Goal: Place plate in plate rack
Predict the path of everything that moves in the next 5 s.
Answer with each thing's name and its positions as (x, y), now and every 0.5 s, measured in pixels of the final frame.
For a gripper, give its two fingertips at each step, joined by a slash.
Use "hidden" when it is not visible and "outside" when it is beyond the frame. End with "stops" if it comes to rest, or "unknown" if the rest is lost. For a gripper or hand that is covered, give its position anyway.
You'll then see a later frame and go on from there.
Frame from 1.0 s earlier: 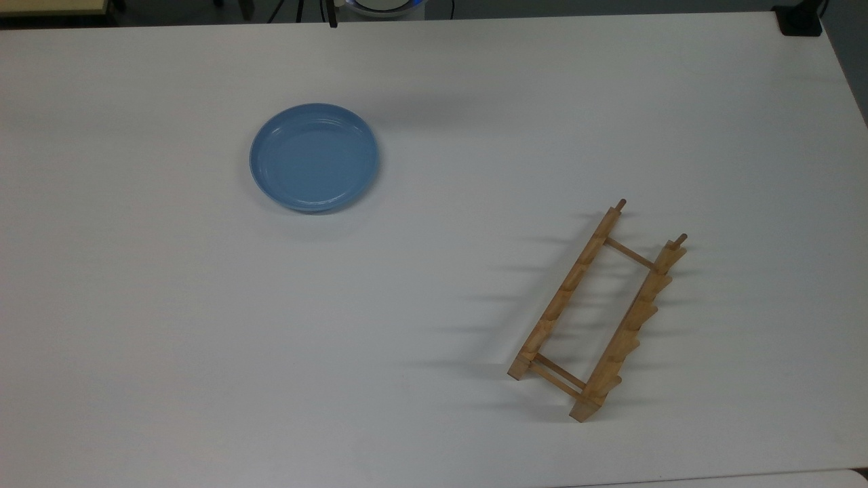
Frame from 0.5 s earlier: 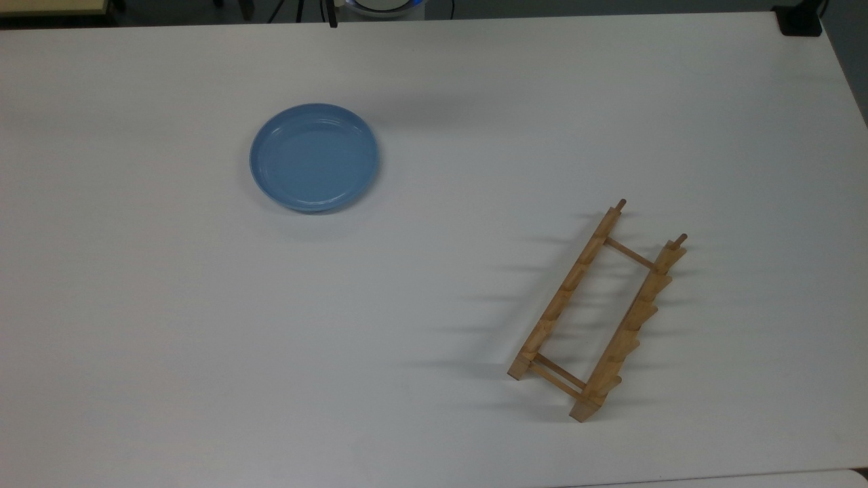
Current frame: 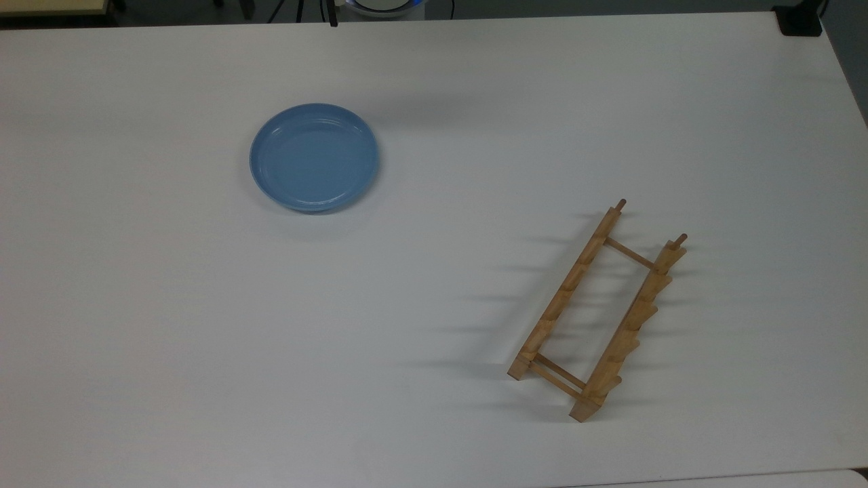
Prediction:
blue plate: (313, 159) (313, 159) (313, 159) (313, 159) (315, 160) (332, 179) (339, 196) (380, 162) (444, 178) (521, 213) (617, 242)
gripper: (254, 17)/(331, 24) (237, 15)/(317, 15) (179, 81)/(249, 77) (191, 152)/(249, 149) (213, 189)/(264, 187) (265, 203)/(277, 203) (266, 191)/(270, 191) (297, 130)/(301, 131) (362, 132)/(367, 133) (454, 153)/(457, 155) (569, 191)/(572, 193)

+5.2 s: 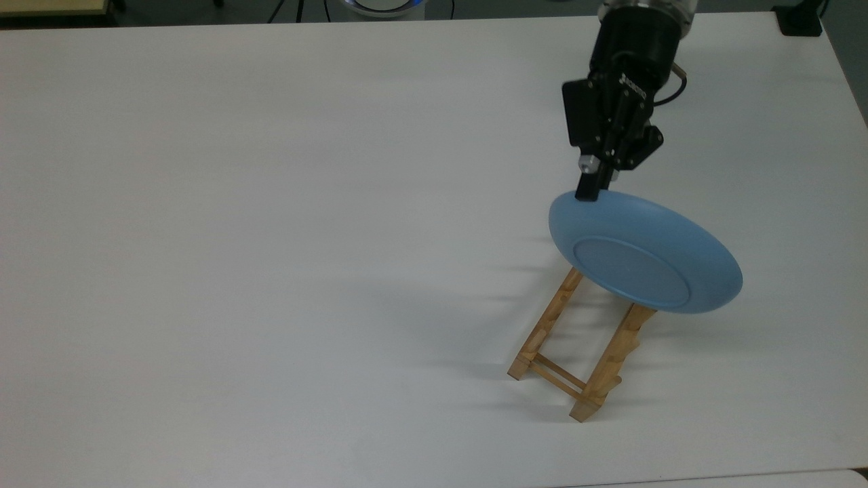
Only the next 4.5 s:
blue plate: (646, 251) (635, 279) (621, 295) (611, 303) stops
gripper: (586, 199)/(589, 201) (588, 239)/(590, 240) (579, 253)/(584, 256) (559, 232)/(599, 258) (563, 158)/(640, 193) (521, 50)/(612, 80) outside outside outside (265, 20)/(343, 18)

